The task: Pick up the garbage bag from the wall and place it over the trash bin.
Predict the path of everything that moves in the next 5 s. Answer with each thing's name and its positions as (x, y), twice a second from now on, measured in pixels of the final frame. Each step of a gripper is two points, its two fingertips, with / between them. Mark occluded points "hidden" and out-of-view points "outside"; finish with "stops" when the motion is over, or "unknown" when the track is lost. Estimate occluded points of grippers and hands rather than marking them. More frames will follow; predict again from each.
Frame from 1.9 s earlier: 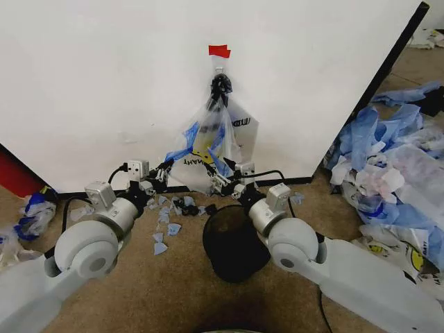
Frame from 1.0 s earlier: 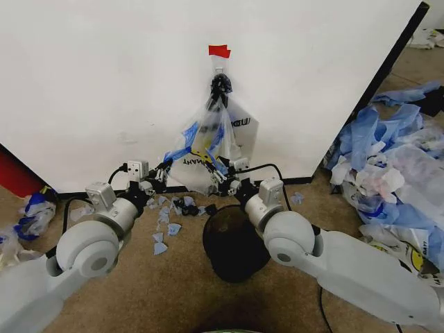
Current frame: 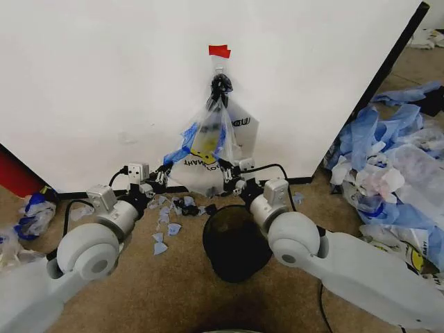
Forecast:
translucent plastic bag with blue handles: (207, 148) (207, 144) (210, 142) (212, 143) (209, 145) (207, 147) (205, 153) (199, 163) (192, 169) (190, 169) (198, 176)
robot's left gripper: (171, 162)/(171, 162) (168, 160)/(168, 160) (168, 156)/(168, 156) (160, 155)/(160, 155) (152, 159)/(152, 159) (150, 157)/(150, 157) (146, 162)/(146, 162) (135, 172)/(135, 172) (114, 165)/(114, 165) (114, 166)/(114, 166) (137, 171)/(137, 171)
robot's right gripper: (220, 160)/(220, 160) (233, 144)/(232, 144) (253, 147)/(252, 147) (264, 148)/(263, 148) (264, 156)/(264, 156) (261, 168)/(261, 168) (262, 178)/(262, 178) (264, 181)/(263, 181) (269, 167)/(269, 167) (266, 172)/(266, 172) (264, 172)/(264, 172)

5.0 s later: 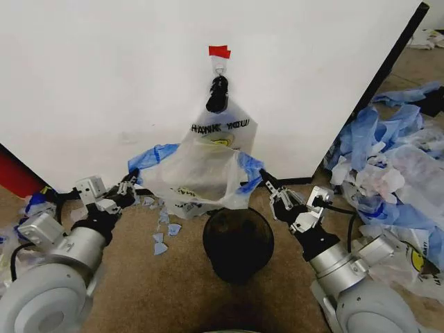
translucent plastic bag with blue handles: (198, 176) (200, 176) (212, 168) (218, 165) (215, 168) (215, 167) (216, 174) (217, 181) (218, 182) (217, 179) (217, 174)
robot's left gripper: (137, 171)/(137, 171) (137, 167)/(138, 167) (147, 150)/(148, 150) (176, 152)/(176, 152) (171, 148)/(171, 148) (168, 146)/(168, 145) (165, 160)/(165, 160) (165, 171)/(166, 171) (161, 182)/(162, 182) (158, 176)/(158, 176) (153, 155)/(153, 155)
robot's right gripper: (264, 172)/(264, 172) (267, 171)/(267, 171) (264, 150)/(264, 150) (268, 151)/(268, 151) (270, 151)/(269, 151) (275, 150)/(275, 150) (285, 159)/(285, 159) (281, 175)/(281, 175) (278, 192)/(278, 192) (280, 192)/(280, 192) (287, 168)/(287, 168)

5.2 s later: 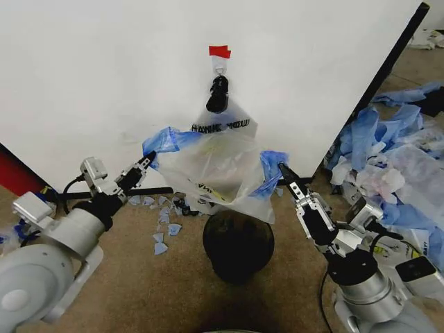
translucent plastic bag with blue handles: (216, 171) (218, 175) (222, 183) (225, 191) (225, 194) (223, 197) (224, 204) (228, 215) (230, 220) (230, 225) (232, 229)
robot's left gripper: (153, 153)/(153, 153) (154, 148)/(154, 148) (165, 165)/(165, 165) (167, 172)/(167, 172) (173, 178)/(173, 178) (179, 178)/(179, 177) (184, 189)/(184, 189) (189, 201)/(189, 201) (192, 211)/(192, 211) (190, 221)/(190, 221) (183, 227)/(183, 227)
robot's right gripper: (285, 168)/(285, 168) (285, 166)/(285, 166) (283, 176)/(283, 176) (280, 169)/(280, 169) (271, 173)/(271, 173) (259, 177)/(259, 177) (257, 189)/(257, 189) (250, 203)/(250, 203) (258, 204)/(258, 204) (260, 212)/(260, 212) (279, 216)/(279, 216)

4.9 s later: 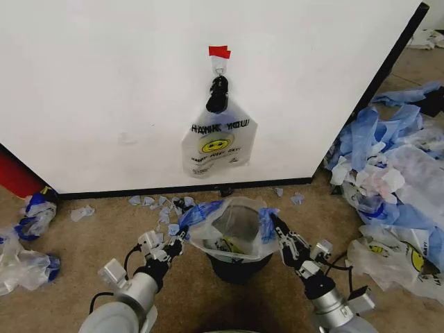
translucent plastic bag with blue handles: (232, 228) (232, 234) (235, 235) (234, 234) (233, 232) (230, 228) (230, 228) (231, 231) (231, 235) (230, 240) (228, 242)
robot's left gripper: (186, 227)/(186, 227) (180, 234)/(180, 234) (182, 235)/(183, 235) (182, 235)/(182, 235) (182, 235)/(182, 235) (175, 222)/(175, 222) (173, 224)/(174, 224) (177, 223)/(178, 223) (177, 236)/(177, 236) (177, 245)/(177, 245) (175, 254)/(175, 254)
robot's right gripper: (275, 216)/(275, 216) (288, 232)/(288, 232) (296, 236)/(296, 236) (295, 235)/(295, 235) (295, 235)/(295, 235) (291, 219)/(291, 219) (290, 221)/(290, 221) (293, 229)/(293, 229) (290, 242)/(289, 242) (288, 258)/(288, 258) (291, 265)/(291, 265)

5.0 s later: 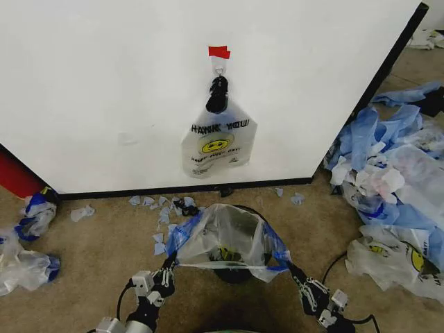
translucent plastic bag with blue handles: (228, 242) (230, 246) (233, 250) stops
robot's left gripper: (175, 254)/(175, 254) (176, 261)/(176, 261) (178, 269)/(178, 269) (179, 270)/(179, 270) (178, 267)/(178, 267) (184, 271)/(184, 271) (188, 271)/(188, 271) (185, 268)/(190, 268) (177, 268)/(197, 268) (172, 271)/(197, 270) (168, 270)/(193, 269)
robot's right gripper: (291, 265)/(291, 265) (297, 264)/(297, 264) (298, 270)/(298, 270) (302, 264)/(302, 264) (304, 257)/(304, 257) (302, 258)/(301, 258) (297, 260)/(297, 261) (291, 260)/(289, 262) (292, 258)/(283, 267) stops

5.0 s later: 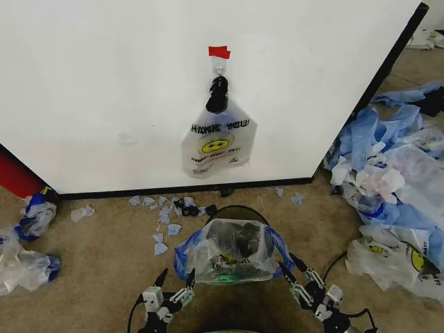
robot's left gripper: (168, 270)/(193, 269) (163, 266)/(189, 266) (147, 234)/(173, 234) (155, 192)/(178, 193) (204, 181)/(224, 183) (233, 203)/(252, 210) (233, 190)/(253, 198) (233, 202)/(252, 213) (223, 198)/(239, 213) (218, 198)/(231, 214) (225, 196)/(236, 212)
robot's right gripper: (291, 257)/(283, 264) (292, 255)/(284, 263) (290, 252)/(282, 260) (286, 247)/(277, 255) (281, 245)/(272, 252) (282, 249)/(273, 255) (279, 249)/(270, 255) (280, 245)/(271, 251) (284, 244)/(275, 250) (287, 243)/(281, 246) (288, 242)/(282, 245)

